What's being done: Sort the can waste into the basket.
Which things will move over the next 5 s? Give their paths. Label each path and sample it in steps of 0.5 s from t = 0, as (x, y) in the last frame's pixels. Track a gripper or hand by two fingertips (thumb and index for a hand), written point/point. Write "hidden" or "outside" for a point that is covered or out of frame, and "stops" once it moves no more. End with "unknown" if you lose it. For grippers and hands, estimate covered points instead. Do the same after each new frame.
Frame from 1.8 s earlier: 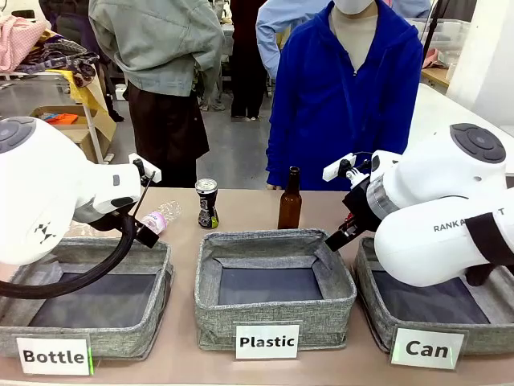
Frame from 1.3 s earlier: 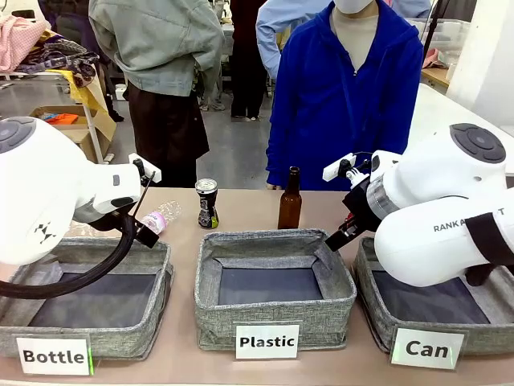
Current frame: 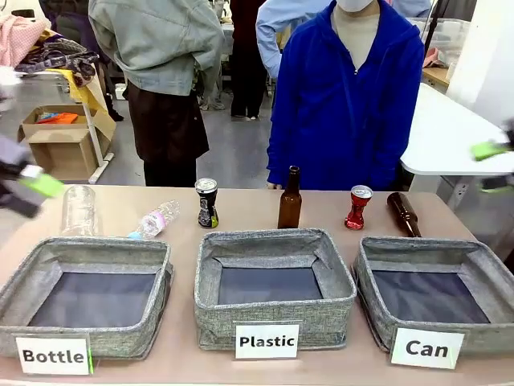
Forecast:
small plastic bottle with pink label: (156, 221) (156, 221) (156, 221) (156, 221) (156, 221) (166, 216) (193, 202) (217, 197) (232, 227) (247, 257) (259, 281)
hand on the left: (279, 189)/(273, 193) (283, 189)/(277, 193) (285, 188)/(280, 192) (262, 170)/(257, 174) (210, 178)/(194, 183) (190, 194)/(166, 201) (213, 176)/(192, 183) (232, 164)/(216, 170) (242, 173)/(230, 178) (252, 183)/(243, 187) (259, 191)/(254, 194)
robot's left gripper: (56, 194)/(39, 212) outside stops
robot's right gripper: (479, 187)/(469, 154) outside outside (508, 219)/outside (453, 203)/(446, 194) (461, 191)/(437, 196) (449, 189)/(430, 197) (410, 186)/(406, 200) (380, 199)/(378, 215) (365, 201)/(364, 217) (356, 204)/(357, 220)

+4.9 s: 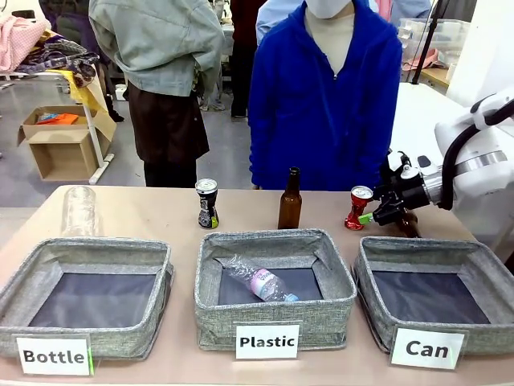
crushed red can: (358, 207) (358, 208) (358, 206) (376, 191) (436, 212) (452, 265) (434, 286) (432, 292) (431, 299) (429, 306) (428, 312)
brown glass bottle: (290, 202) (290, 202) (290, 202) (290, 202) (290, 202) (291, 200) (277, 206) (238, 225) (200, 245) (161, 265) (123, 285)
hand on the left: (259, 191)/(255, 194) (256, 191)/(251, 194) (254, 191)/(249, 194) (261, 189)/(254, 191) (286, 189)/(268, 196) (306, 203)/(277, 220) (293, 198)/(273, 216) (259, 188)/(243, 204) (226, 178)/(213, 193) (193, 169)/(183, 181) (159, 159)/(153, 170)
robot's right gripper: (358, 204)/(358, 220) (349, 210)/(350, 215) (350, 210)/(350, 210) (363, 184)/(364, 190) (438, 217)/(447, 228) (444, 243)/(466, 267) (441, 240)/(461, 263) (427, 207)/(438, 218) (422, 170)/(433, 151) (422, 165)/(436, 142) (422, 165)/(436, 143)

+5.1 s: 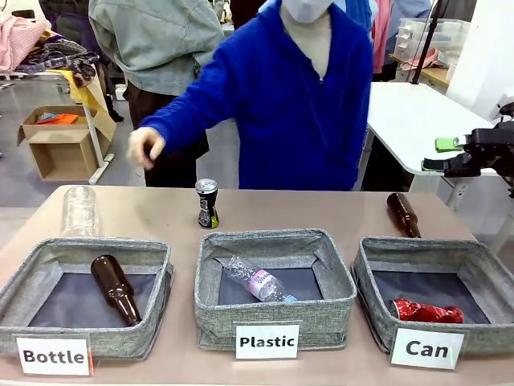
brown glass bottle: (115, 289) (96, 295) (88, 298) (93, 296) (105, 293) (111, 291) (107, 292) (105, 293) stops
brown glass bottle: (404, 216) (404, 216) (404, 216) (404, 216) (404, 216) (403, 215) (397, 212) (357, 184) (293, 150) (210, 174) (145, 228)
hand on the left: (153, 157)/(147, 167) (240, 182)/(234, 184) (248, 188)/(242, 192) (250, 190)/(244, 193) (251, 190)/(245, 193) (267, 189)/(262, 192) (298, 180)/(295, 185) (325, 162)/(317, 175) (297, 135)/(286, 157) (223, 157)/(202, 174) (162, 206)/(132, 215)
hand on the right: outside outside outside outside outside (351, 176)/(353, 184) (374, 191)/(393, 203) (355, 169)/(366, 188) (316, 141)/(312, 153) (298, 137)/(291, 145) (292, 140)/(288, 150)
robot's left gripper: outside outside (0, 192)/(25, 235) outside outside outside (117, 198)/(123, 195) (141, 198)/(142, 188) (147, 189)/(149, 177) (156, 172)/(160, 156) outside/(7, 131)

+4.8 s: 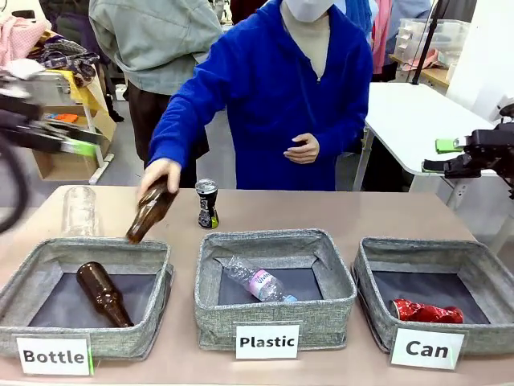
brown glass bottle: (153, 209) (135, 256) (124, 283) stops
hand on the left: (173, 191)/(141, 199) (146, 229)/(118, 238) (155, 240)/(134, 249) (219, 212)/(208, 217) (268, 189)/(264, 192) (259, 187)/(255, 191) (251, 183)/(246, 184) (221, 178)/(209, 176) (165, 184)/(140, 176) (132, 197)/(98, 192) (104, 214)/(65, 209)
robot's left gripper: (82, 151)/(91, 139) outside outside outside (102, 171)/(101, 157) (155, 193)/(152, 178) (161, 197)/(158, 183) (176, 206)/(174, 189) (145, 193)/(150, 177) outside outside

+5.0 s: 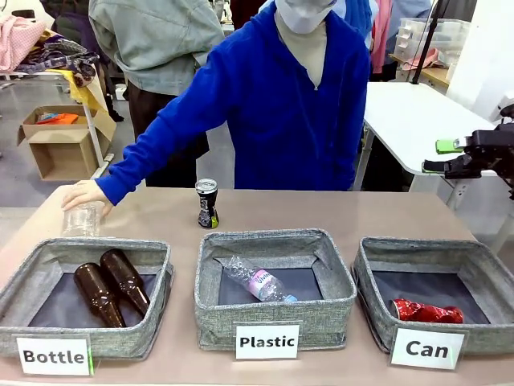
small plastic bottle with pink label: (259, 281) (259, 281) (258, 282) (256, 285) (254, 294) (252, 297) stops
large clear plastic bottle: (81, 216) (137, 179) (234, 191) (280, 257) (273, 271) (271, 275) stops
crushed black can: (207, 203) (207, 203) (207, 203) (207, 203) (207, 203) (207, 203) (207, 203) (207, 203) (189, 192) (170, 180) (152, 169)
hand on the left: (104, 214)/(65, 209) (155, 177)/(113, 172) (243, 190)/(210, 186) (295, 235)/(276, 240) (308, 177)/(299, 179) (288, 175)/(281, 178) (259, 188)/(254, 191) (258, 189)/(252, 192) (262, 189)/(256, 192) (266, 190)/(261, 193) (270, 190)/(265, 193)
robot's left gripper: outside outside/(4, 156) (13, 167)/(35, 158) (109, 192)/(118, 180) (168, 212)/(173, 198) (191, 218)/(194, 198) (202, 220)/(204, 201) (211, 220)/(214, 201) (216, 214)/(219, 202) (209, 183)/(210, 176) (162, 175)/(167, 166)

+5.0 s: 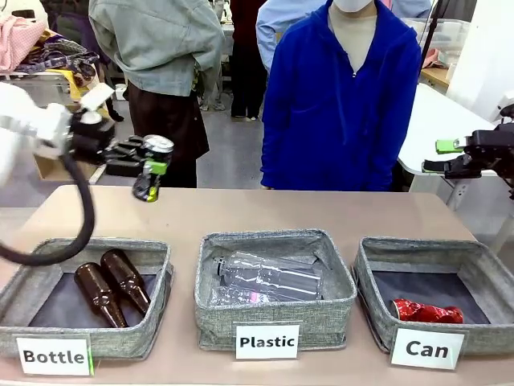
crushed black can: (152, 169) (136, 184) (170, 178) (303, 190) (392, 228) (429, 244) (438, 262) (439, 282) (437, 295) stops
robot's left gripper: (162, 175)/(167, 166) (145, 191)/(150, 181) (180, 185)/(185, 173) (335, 199)/(338, 185) (433, 261)/(435, 246) (452, 269)/(455, 255) (449, 273)/(455, 246) (449, 272)/(458, 237) (448, 261)/(456, 227) (396, 226)/(402, 197) (273, 161)/(275, 142)
robot's right gripper: (423, 167)/(436, 145) (423, 167)/(436, 145) (437, 171)/(447, 152) outside outside outside outside outside outside outside (431, 193)/(440, 177)

